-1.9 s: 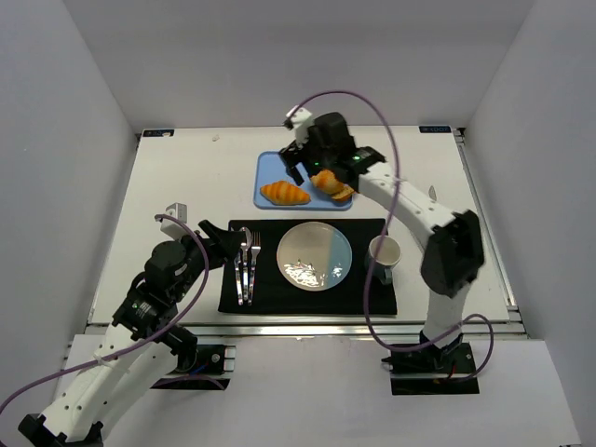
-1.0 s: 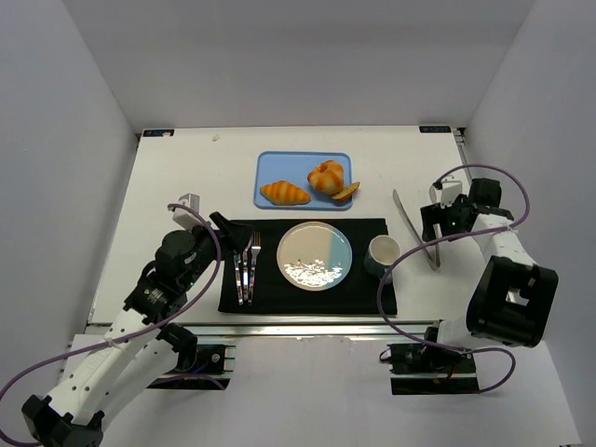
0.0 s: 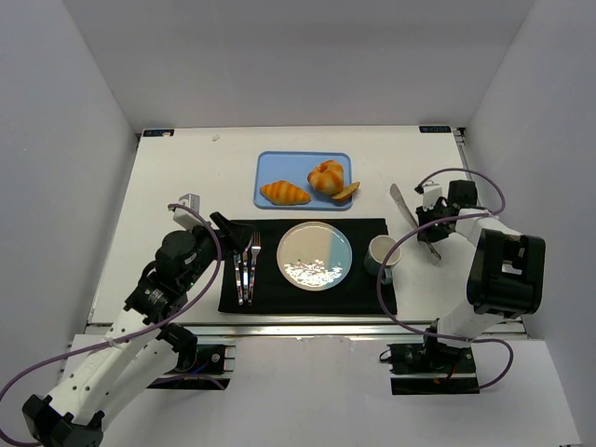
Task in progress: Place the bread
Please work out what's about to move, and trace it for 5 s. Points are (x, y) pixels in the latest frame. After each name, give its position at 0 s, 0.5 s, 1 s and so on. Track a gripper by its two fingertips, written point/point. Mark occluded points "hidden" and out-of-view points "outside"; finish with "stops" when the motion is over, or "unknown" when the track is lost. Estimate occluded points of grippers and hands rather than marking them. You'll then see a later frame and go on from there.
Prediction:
metal tongs: (417, 223) (379, 164) (357, 171) (343, 186) (348, 189) (348, 188) (349, 187) (356, 198) (351, 190) (350, 182) (354, 184)
robot's right gripper: (420, 236)/(422, 236) (387, 180)/(396, 173) (362, 185)/(369, 175) (359, 193)/(364, 179) (368, 197)/(372, 181) (370, 191)/(372, 183) (368, 186)/(370, 179) (368, 203)/(370, 197) (366, 200)/(368, 195) (363, 193)/(370, 185) (361, 197)/(370, 187)

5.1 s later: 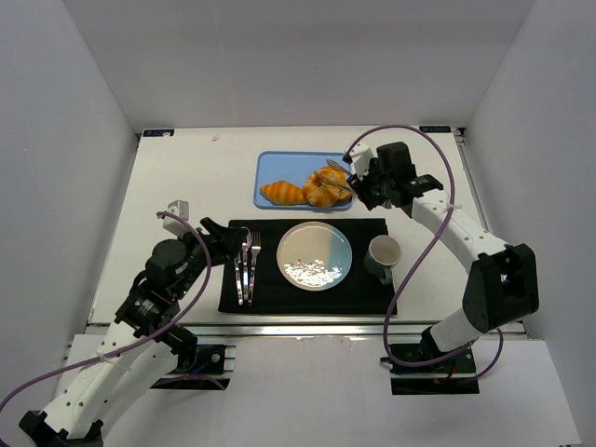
metal tongs: (354, 184) (354, 184) (358, 178) (354, 180) (350, 207) (348, 234) (347, 226) (354, 183) (356, 183) (355, 188) (351, 179)
twisted round bread roll: (321, 189) (323, 188) (324, 183) (316, 183) (305, 217) (308, 250) stops
golden bagel: (331, 180) (332, 178) (332, 177) (332, 177) (332, 177) (332, 177) (332, 177) (332, 177) (332, 177) (328, 178) (315, 161)
robot's right gripper: (360, 197)/(370, 187) (362, 195)/(368, 190) (364, 188)/(369, 184) (361, 183)/(365, 179) (363, 237)/(365, 232) (363, 245)/(366, 237) (361, 236)/(365, 227) (364, 191)/(370, 186) (365, 194)/(374, 185) (365, 198)/(367, 195) (363, 186)/(366, 182)

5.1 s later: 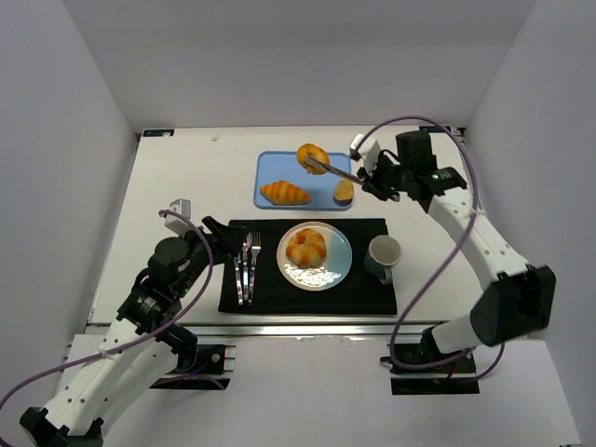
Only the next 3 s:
metal tongs: (351, 177) (353, 224) (355, 245) (354, 246) (353, 223) (427, 209) (423, 223)
golden bagel: (313, 158) (309, 215) (313, 240) stops
robot's right gripper: (363, 187)/(366, 183) (373, 238)/(374, 233) (375, 251)/(375, 239) (373, 252)/(374, 237) (370, 226)/(371, 222) (430, 214)/(435, 213) (417, 241)/(444, 240)

